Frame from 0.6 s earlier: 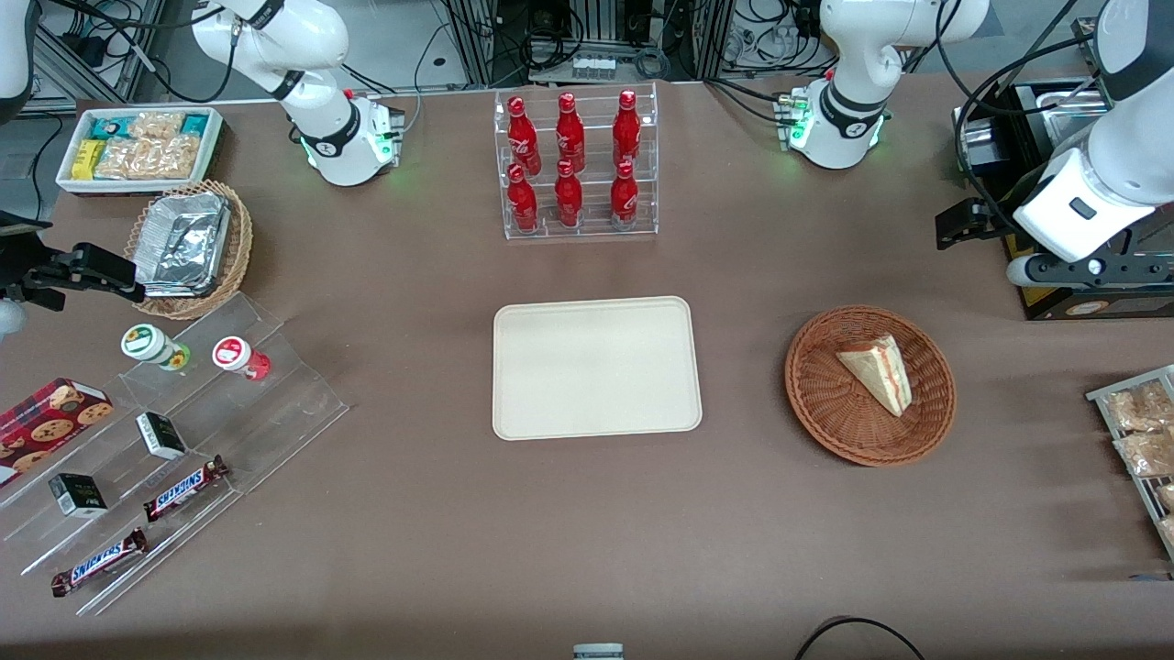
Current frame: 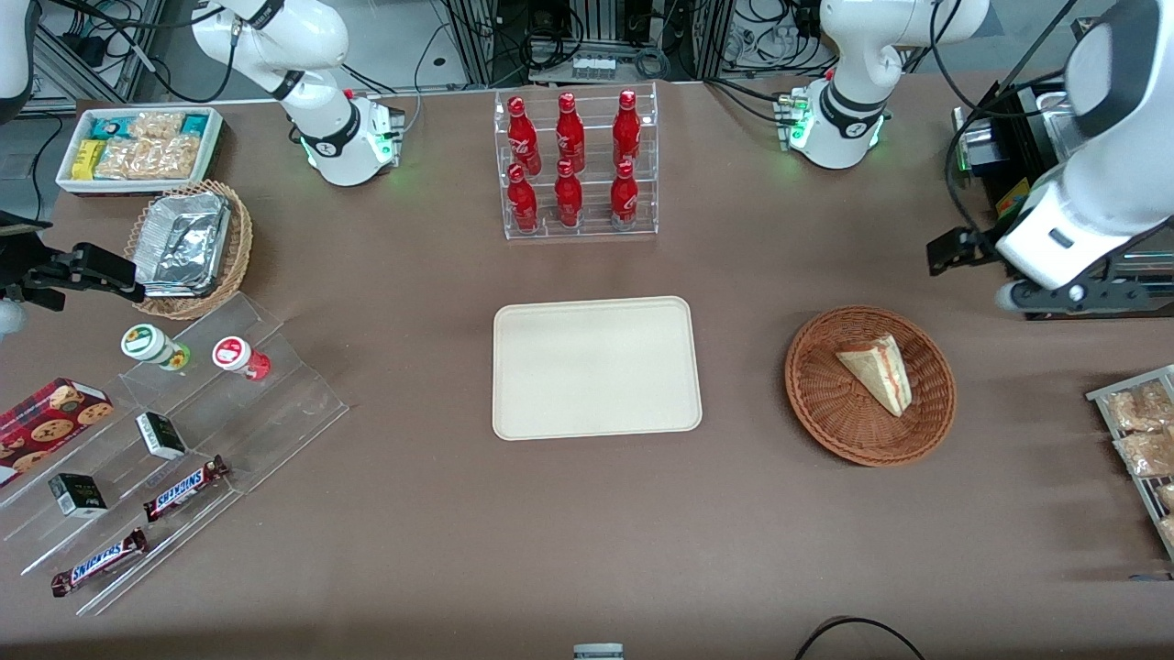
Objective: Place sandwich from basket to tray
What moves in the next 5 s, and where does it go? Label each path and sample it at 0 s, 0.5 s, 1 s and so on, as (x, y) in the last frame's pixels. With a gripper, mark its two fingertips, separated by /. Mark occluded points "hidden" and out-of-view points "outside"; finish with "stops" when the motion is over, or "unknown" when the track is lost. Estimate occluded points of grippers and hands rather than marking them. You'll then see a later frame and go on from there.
triangular sandwich: (879, 370) (879, 370) (879, 370) (879, 370) (879, 370) (879, 370) (879, 370) (873, 365) (786, 367) (698, 370) (633, 370)
gripper: (935, 269)/(1005, 269) (904, 308)/(967, 308) (892, 334)/(947, 329) (885, 360)/(928, 336) (877, 372)/(915, 342) (865, 374)/(902, 345) (864, 367)/(887, 349) (865, 353)/(877, 346) (798, 343)/(806, 341) (693, 345)/(702, 344) (627, 351)/(635, 350)

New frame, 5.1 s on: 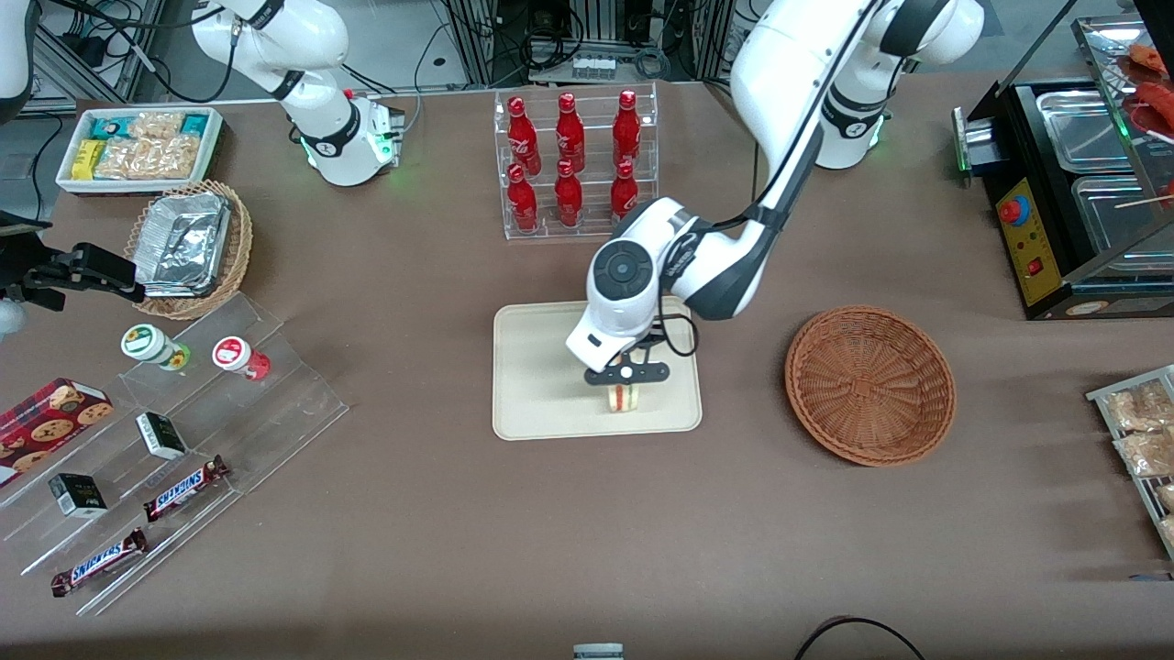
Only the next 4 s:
triangular sandwich: (622, 370) (600, 370) stops
gripper: (619, 351)/(627, 350) (596, 354)/(604, 353) (590, 349)/(598, 348) (579, 350)/(611, 346) (565, 337)/(618, 331) (616, 339)/(675, 329) (718, 350)/(780, 343) (838, 317)/(903, 316) (877, 266)/(945, 266)

